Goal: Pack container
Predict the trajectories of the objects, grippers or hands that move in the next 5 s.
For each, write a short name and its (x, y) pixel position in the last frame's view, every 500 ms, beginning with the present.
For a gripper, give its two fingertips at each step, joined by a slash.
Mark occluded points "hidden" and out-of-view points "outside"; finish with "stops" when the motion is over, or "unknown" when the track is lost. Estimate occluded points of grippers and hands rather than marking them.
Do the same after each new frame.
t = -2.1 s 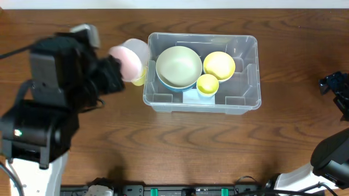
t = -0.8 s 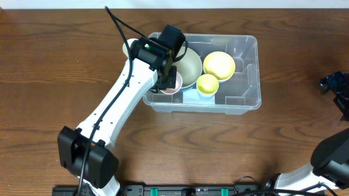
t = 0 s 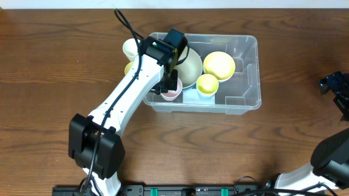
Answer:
pink cup: (171, 89) (163, 83) (162, 88) (166, 84) (166, 83) (169, 87) (172, 90) stops
yellow cup: (136, 73) hidden hidden hidden hidden hidden hidden (136, 73) (136, 73) (135, 75) (127, 76)
pale green and blue bowl stack: (179, 68) (180, 65) (181, 64) (181, 63) stops
robot's left gripper: (159, 89)/(159, 89) (152, 83)/(152, 83) (150, 91)/(151, 91) (154, 84)/(155, 84) (155, 82)/(156, 82) (153, 86)/(155, 85) (149, 84)/(159, 84) (106, 68)/(130, 60) (108, 74)/(130, 67) (121, 80)/(124, 79) (119, 82)/(120, 81)

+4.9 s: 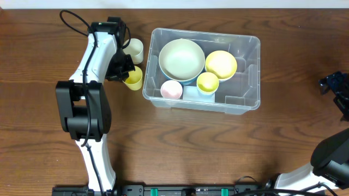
yellow cup: (133, 78) (124, 73) (143, 72) (162, 72) (167, 76) (168, 80) (170, 83) (169, 87) stops
robot's left gripper: (122, 81)/(123, 81) (89, 64)/(90, 64) (135, 66)/(136, 65) (154, 72)/(154, 72) (154, 77)/(154, 77) (156, 82)/(157, 82) (158, 82)/(159, 82) (152, 81)/(165, 81) (114, 49)/(135, 43) (108, 56)/(130, 46) (114, 64)/(132, 57)

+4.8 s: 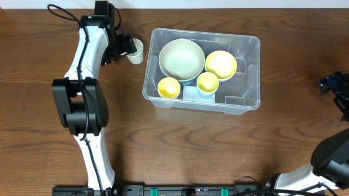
white cup: (134, 51) (132, 55) (128, 46) (144, 59) (161, 72) (168, 76) (168, 79) (168, 82) (169, 85) stops
robot's left gripper: (111, 61)/(132, 52) (124, 61)/(124, 61) (110, 51)/(111, 51) (135, 66)/(136, 66) (152, 73)/(153, 73) (157, 77)/(157, 77) (157, 79)/(158, 79) (153, 85)/(159, 85) (143, 80)/(170, 82) (99, 87)/(137, 87) (67, 164)/(104, 169)

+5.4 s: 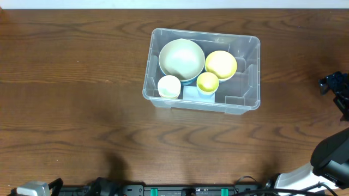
robot's left gripper: (64, 177)/(100, 183) (78, 134)/(116, 142) (85, 110)/(121, 116) (91, 102)/(124, 107) (100, 108)/(129, 112) stops
robot's right gripper: (325, 94)/(344, 119) (325, 94)/(344, 119) (325, 94)/(344, 119) (325, 94)/(344, 119) (325, 94)/(344, 119) (325, 94)/(344, 119) (325, 94)/(344, 119) (327, 90)/(346, 116) (318, 93)/(345, 122) (321, 124)/(343, 150) (292, 105)/(309, 122)

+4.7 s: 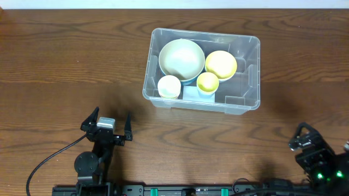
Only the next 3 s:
robot's right gripper: (303, 121)/(324, 145) (281, 102)/(301, 114) (265, 106)/(294, 110) (259, 108)/(289, 109) stops

